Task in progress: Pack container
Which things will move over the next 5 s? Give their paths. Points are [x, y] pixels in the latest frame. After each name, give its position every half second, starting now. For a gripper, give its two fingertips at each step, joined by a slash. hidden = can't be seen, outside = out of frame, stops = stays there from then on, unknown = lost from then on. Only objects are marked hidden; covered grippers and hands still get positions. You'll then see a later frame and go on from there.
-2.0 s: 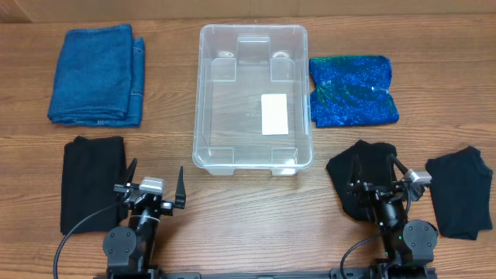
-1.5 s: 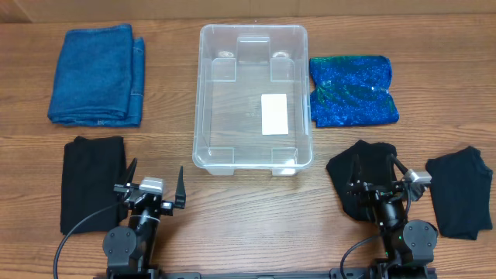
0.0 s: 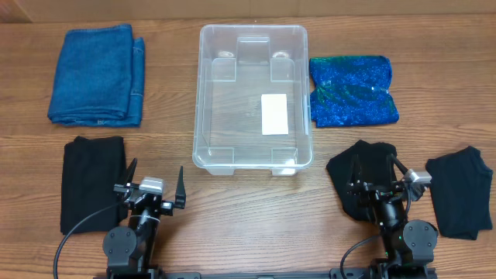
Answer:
blue-green sequined cloth: [353, 91] [353, 91] [353, 91] [353, 91] [353, 91] [353, 91] [350, 89] [346, 88] [311, 76] [268, 61] [245, 58]
robot's right gripper: [353, 156]/[387, 156] [350, 157]/[384, 147] [359, 121]/[400, 118] [377, 73]/[412, 81] [376, 91]/[405, 96] [370, 95]/[396, 99] [348, 95]/[371, 97] [358, 95]/[359, 96] [397, 48]/[397, 48] [290, 37]/[290, 37] [250, 43]/[250, 43]

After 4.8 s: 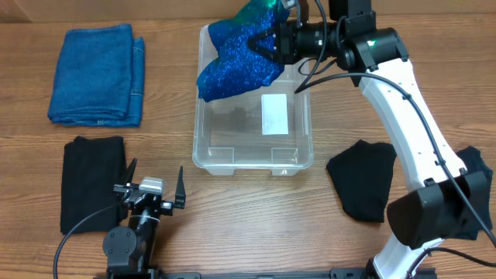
blue-green sequined cloth: [242, 53] [250, 66] [257, 78] [262, 87] [261, 91] stops
robot's right gripper: [251, 45]/[251, 45] [248, 57]/[248, 57] [250, 69]/[265, 71] [280, 43]/[307, 44] [296, 80]/[297, 80] [277, 99]/[277, 99] [255, 105]/[255, 105] [254, 96]/[255, 96] [290, 77]/[291, 77] [272, 88]/[273, 88] [258, 92]/[259, 91]

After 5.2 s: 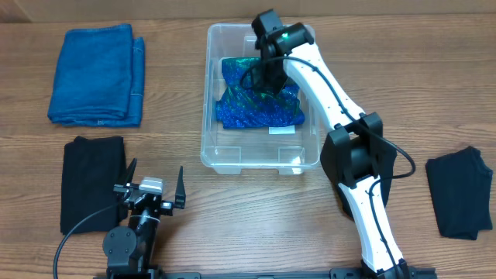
blue-green sequined cloth: [260, 93] [260, 93] [260, 93] [257, 93] [250, 93] [245, 93] [246, 91] [247, 89] stops
clear plastic bin: [261, 97] [261, 97] [261, 97] [258, 97] [250, 97] [244, 97] [245, 95] stops
robot's right gripper: [262, 87]/[269, 87] [308, 60]/[332, 60] [309, 98]/[330, 96] [306, 96]/[312, 96] [291, 94]/[296, 94] [294, 90]/[299, 91] [295, 88]/[300, 89] [296, 85]/[301, 86] [296, 82]/[301, 84] stops

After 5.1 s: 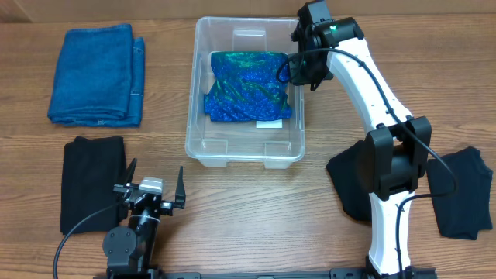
black folded cloth: [363, 179] [363, 179] [363, 179] [363, 179] [363, 179] [363, 179] [363, 179] [361, 167] [359, 155] [358, 148] [358, 148]
robot's right gripper: [296, 81]/[301, 81] [297, 81]/[302, 81] [294, 67]/[313, 68] [351, 47]/[383, 57] [401, 140]/[433, 178] [369, 189]/[385, 229] [357, 189]/[371, 227] [357, 181]/[369, 217] [354, 160]/[367, 194] [353, 143]/[369, 176] [353, 165]/[366, 199]

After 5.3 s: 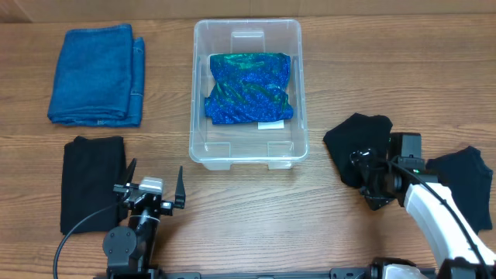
black folded cloth: [358, 148] [358, 147] [353, 114] [307, 116] [264, 124] [251, 126] [237, 129] [228, 130] stops
robot's right gripper: [352, 160]/[364, 194] [353, 158]/[361, 179] [358, 124]/[359, 125] [319, 92]/[319, 93] [271, 127]/[273, 128] [288, 119]/[290, 119] [236, 144]/[237, 143] [207, 144]/[241, 141] [220, 120]/[258, 116] [246, 130]/[246, 130] [246, 150]/[246, 150]

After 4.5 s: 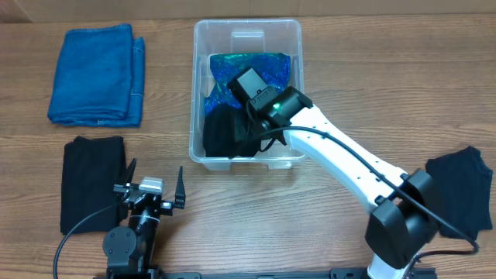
robot's right gripper: [246, 132]/[246, 132] [246, 150]/[246, 150] [233, 126]/[234, 126] [219, 145]/[220, 145] [223, 137]/[223, 137] [227, 127]/[228, 127] [254, 132]/[259, 131] [248, 159]/[251, 159] [233, 130]/[239, 130] [240, 126]/[250, 125] [393, 54]/[437, 82]

